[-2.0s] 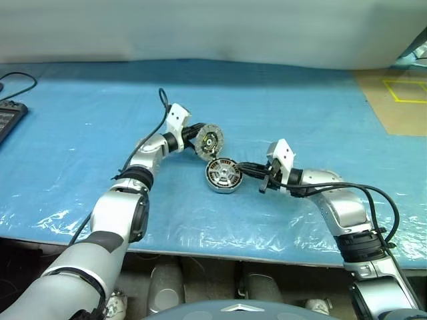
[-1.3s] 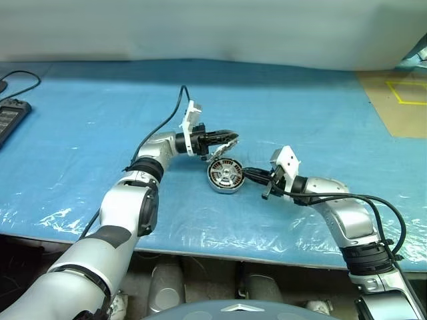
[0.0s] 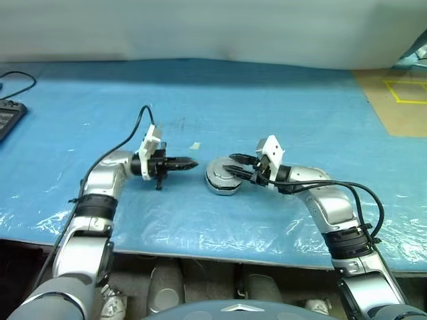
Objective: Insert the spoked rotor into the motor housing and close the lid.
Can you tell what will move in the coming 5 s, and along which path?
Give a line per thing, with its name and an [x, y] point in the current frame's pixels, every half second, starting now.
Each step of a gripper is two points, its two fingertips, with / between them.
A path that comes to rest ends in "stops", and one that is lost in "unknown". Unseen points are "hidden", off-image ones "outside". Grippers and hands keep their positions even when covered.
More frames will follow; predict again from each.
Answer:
left gripper: [196, 161]/[199, 165] [197, 172]/[199, 175] [198, 182]/[200, 186] [199, 187]/[201, 191] [202, 181]/[204, 184] [208, 171]/[209, 174] [209, 169]/[211, 172] [210, 170]/[212, 173] [210, 170]/[212, 173] [208, 168]/[210, 171] [206, 149]/[207, 151]
right gripper: [223, 167]/[229, 156] [220, 172]/[227, 158] [216, 178]/[224, 159] [213, 180]/[222, 160] [212, 180]/[220, 160] [213, 182]/[221, 160] [220, 183]/[228, 164] [234, 178]/[239, 175] [234, 176]/[238, 181] [235, 169]/[237, 174] [233, 168]/[236, 173]

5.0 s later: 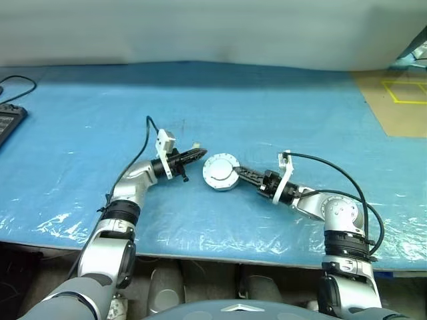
round silver motor housing: [222, 173] [242, 135] [231, 129] [227, 139] [224, 139] [225, 134] [208, 149] [194, 140] [179, 131] [165, 124] [160, 127]
round silver motor lid: [222, 170] [242, 132] [231, 127] [227, 137] [224, 137] [225, 133] [208, 147] [193, 138] [179, 128] [164, 121] [160, 123]
left gripper: [206, 149]/[207, 151] [200, 147]/[199, 151] [207, 131]/[213, 143] [214, 140]/[213, 153] [213, 141]/[211, 153] [217, 145]/[216, 154] [212, 141]/[209, 151] [197, 131]/[195, 142] [183, 122]/[181, 132] [169, 113]/[167, 125] [146, 112]/[151, 121]
right gripper: [233, 168]/[236, 173] [255, 133]/[254, 141] [246, 124]/[246, 135] [242, 135]/[243, 145] [240, 134]/[241, 144] [240, 129]/[241, 139] [223, 143]/[225, 151] [231, 138]/[233, 147] [239, 134]/[241, 142] [246, 133]/[248, 141] [249, 132]/[254, 138]

